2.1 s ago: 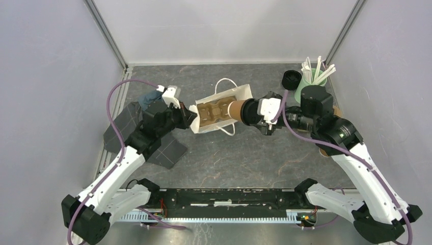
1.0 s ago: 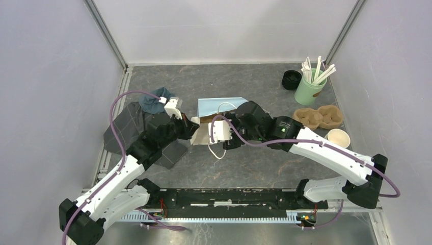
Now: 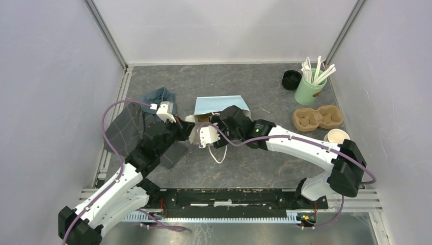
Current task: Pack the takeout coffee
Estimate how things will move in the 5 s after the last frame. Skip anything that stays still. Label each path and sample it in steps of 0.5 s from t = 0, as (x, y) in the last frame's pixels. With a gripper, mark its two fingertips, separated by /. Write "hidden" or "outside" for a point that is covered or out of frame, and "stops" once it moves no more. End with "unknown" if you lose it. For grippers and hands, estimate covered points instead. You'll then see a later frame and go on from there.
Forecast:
robot's left gripper: (194, 123)/(194, 123) (193, 122)/(193, 122) (193, 122)/(193, 122) (193, 123)/(193, 123) (193, 124)/(193, 124) (193, 124)/(193, 124) (193, 122)/(193, 122) (194, 114)/(194, 114) (189, 113)/(189, 113) (187, 109)/(187, 109) (188, 108)/(188, 108)
robot's right gripper: (223, 131)/(220, 116) (226, 127)/(222, 113) (228, 121)/(224, 107) (229, 118)/(225, 104) (229, 121)/(225, 107) (228, 120)/(224, 106) (226, 120)/(222, 106) (226, 122)/(224, 108) (225, 128)/(226, 114) stops

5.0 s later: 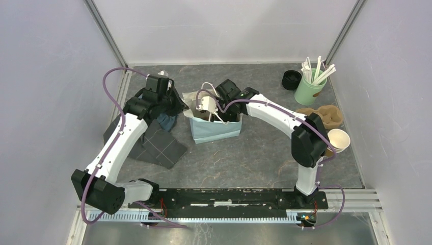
white wrapped straw: (317, 76) (317, 76) (317, 76) (317, 76) (317, 76) (317, 76) (317, 76) (317, 76) (316, 76) (322, 67) (335, 53)
robot's left gripper: (188, 108)/(188, 108) (192, 108)/(192, 108) (192, 110)/(195, 109) (180, 103)/(196, 97) (165, 99)/(184, 96) (161, 106)/(181, 104) (162, 103)/(182, 100) (161, 101)/(181, 97) (161, 101)/(181, 97) (158, 102)/(178, 99) (156, 102)/(177, 100)
robot's right gripper: (224, 127)/(225, 114) (225, 132)/(227, 115) (220, 118)/(226, 100) (234, 79)/(253, 62) (293, 63)/(317, 62) (328, 50)/(338, 52) (316, 50)/(324, 53) (314, 53)/(321, 55) (317, 54)/(320, 54) (316, 53)/(316, 53) (345, 13)/(345, 13)

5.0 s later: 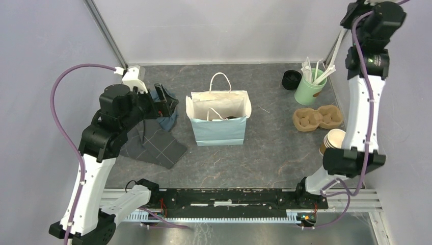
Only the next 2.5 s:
white wrapped straw: (335, 52) hidden (223, 73) hidden hidden hidden
robot's left gripper: (157, 101)/(177, 100) (155, 103)/(175, 105) (154, 107)/(173, 106) (145, 114)/(161, 110) (138, 102)/(155, 99) (128, 81)/(143, 80)
robot's right gripper: (351, 4)/(351, 4) outside (233, 28)/(233, 28) (202, 80)/(211, 76) (279, 80)/(300, 68) (314, 100)/(334, 95)

